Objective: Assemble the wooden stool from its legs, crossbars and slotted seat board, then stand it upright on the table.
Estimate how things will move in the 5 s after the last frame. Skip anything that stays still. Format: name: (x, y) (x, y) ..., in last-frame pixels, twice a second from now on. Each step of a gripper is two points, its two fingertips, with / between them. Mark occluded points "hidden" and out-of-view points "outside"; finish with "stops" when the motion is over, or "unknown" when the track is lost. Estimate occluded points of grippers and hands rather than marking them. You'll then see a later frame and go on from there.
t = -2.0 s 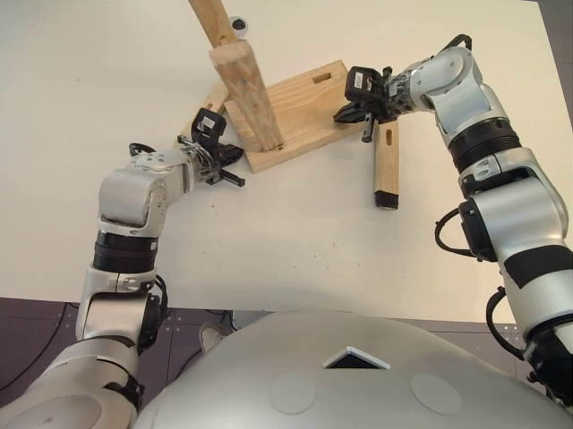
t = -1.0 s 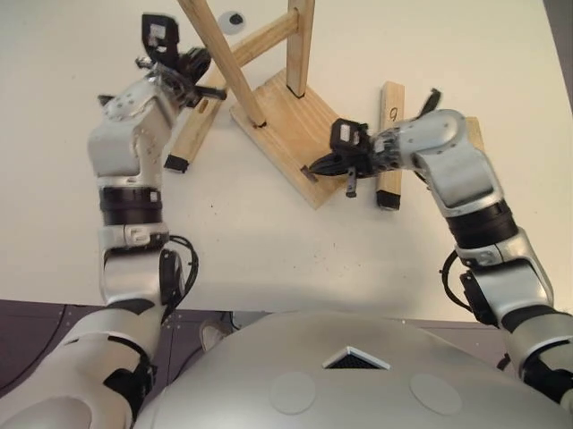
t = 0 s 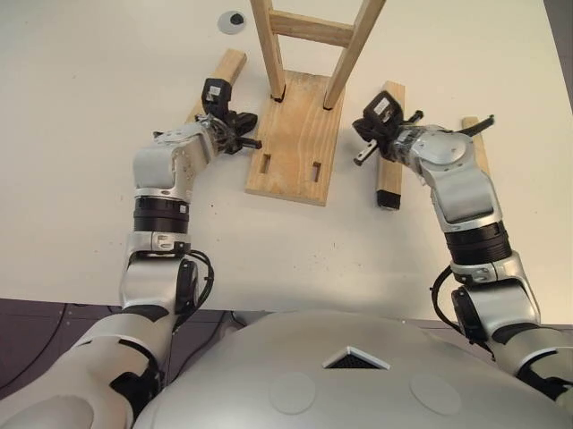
short wooden crossbar: (475, 151) (475, 151) (474, 153) (468, 139) (486, 59) hidden hidden hidden hidden hidden hidden
left gripper: (254, 115)/(257, 120) (204, 96)/(209, 99) (176, 88)/(182, 91) (178, 48)/(184, 50) (188, 15)/(193, 18) outside outside outside outside outside outside
right gripper: (353, 125)/(357, 121) (464, 103)/(486, 99) (469, 144)/(491, 139) (460, 153)/(477, 150) (477, 84)/(493, 81) outside outside outside outside outside outside

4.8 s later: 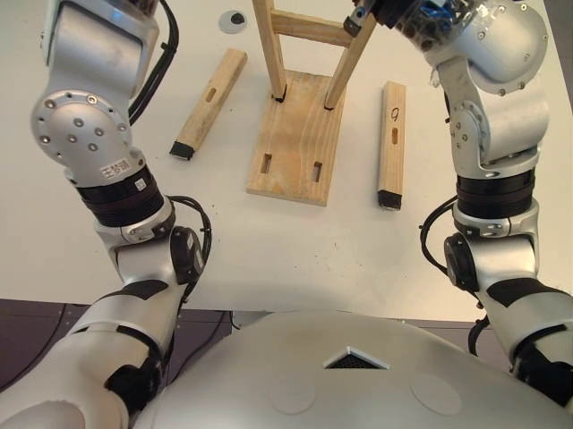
short wooden crossbar: hidden (166, 0) (163, 45) (173, 58) (181, 64) (186, 69) (190, 73) (194, 78) (197, 75) stops
wooden leg with black tip: (209, 105) (209, 105) (209, 105) (209, 105) (209, 107) (211, 110) (214, 111) (217, 113) (216, 109) (213, 105) (213, 105)
left gripper: outside outside (126, 20)/(138, 12) (141, 26)/(151, 19) (158, 31)/(168, 25) (167, 52)/(183, 50) (174, 78)/(198, 81) (180, 104)/(212, 111) (178, 109)/(208, 120) (174, 105)/(201, 121) (178, 106)/(203, 122)

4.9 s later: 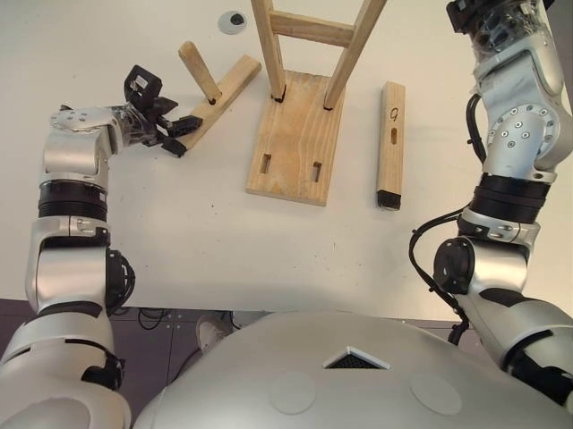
short wooden crossbar: (200, 73) (198, 72) (197, 72) (160, 40) hidden hidden hidden hidden hidden hidden hidden
wooden leg with black tip: (213, 105) (214, 105) (214, 105) (191, 80) hidden hidden hidden hidden hidden hidden hidden
left gripper: (177, 104)/(202, 120) (179, 116)/(204, 130) (181, 128)/(205, 139) (167, 111)/(191, 114) outside outside outside outside outside outside outside

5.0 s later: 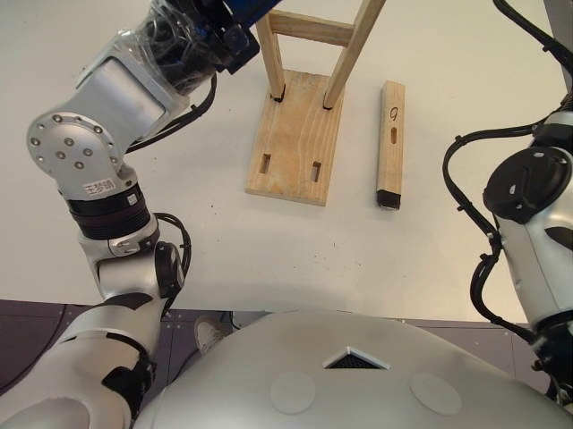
slotted seat board with two attached legs: (298, 114) (298, 114) (298, 114) (298, 114) (298, 114) (298, 114) (289, 110) (285, 108) (281, 107) (276, 107) (274, 109)
short wooden crossbar: hidden hidden (300, 89) (299, 89) (302, 94) (301, 112) (290, 129) (286, 122) (280, 120) (274, 128) (274, 134)
wooden leg with black tip: hidden hidden (380, 83) (370, 89) (373, 98) (377, 111) (366, 122) (360, 111) (352, 103) (344, 108) (345, 113)
left gripper: outside outside (175, 58)/(181, 59) (180, 58)/(186, 60) (180, 53)/(186, 55) (175, 46)/(181, 47) (186, 75)/(192, 77) (209, 104)/(215, 105) (220, 111)/(225, 112) (219, 111)/(224, 112) (206, 106)/(211, 107)
right gripper: outside outside (385, 47)/(394, 20) (373, 52)/(383, 29) (376, 70)/(385, 45) (377, 103)/(384, 70) (362, 132)/(367, 93) (359, 120)/(361, 82) (352, 111)/(350, 74) (338, 125)/(334, 88) (357, 137)/(356, 93)

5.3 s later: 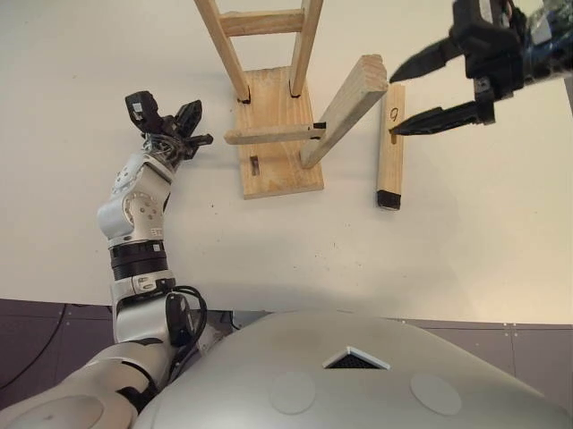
slotted seat board with two attached legs: (275, 109) (275, 109) (275, 109) (276, 109) (282, 106) stops
wooden leg marked 9: (390, 146) (390, 146) (402, 125) (423, 91) (442, 53) hidden hidden (339, 11) (336, 19) (318, 31) (239, 15)
left gripper: (195, 101)/(201, 102) (188, 102)/(193, 102) (198, 102)/(203, 102) (220, 101)/(226, 102) (235, 97)/(240, 98) outside outside outside outside outside outside
right gripper: (389, 131)/(389, 81) (377, 147)/(406, 127) (386, 136)/(424, 128) (410, 108)/(442, 100) (427, 71)/(459, 63) outside outside outside outside (310, 13)/(328, 0) (329, 72)/(336, 18)

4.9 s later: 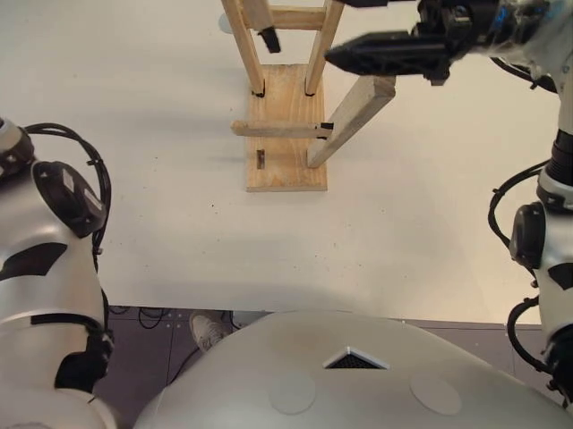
wooden leg marked 9: (255, 7) (189, 45) (187, 67) (188, 88) (190, 98) (195, 102) (203, 104) (211, 107) (213, 111) (213, 116) (212, 117)
left gripper: outside outside (125, 2)/(141, 0) (147, 21)/(158, 34) (168, 47)/(172, 75) (181, 60)/(183, 92) (196, 66)/(199, 100) (212, 71)/(214, 108) (211, 47)/(218, 90) (207, 16)/(218, 67) (202, 89)/(208, 105)
right gripper: (324, 56)/(335, 0) (343, 118)/(339, 71) (348, 114)/(343, 73) (348, 112)/(344, 74) (345, 113)/(342, 74) (342, 113)/(339, 73) (338, 111)/(337, 72) (334, 109)/(334, 70) (324, 112)/(325, 69) (313, 115)/(315, 68) (336, 24)/(348, 14)

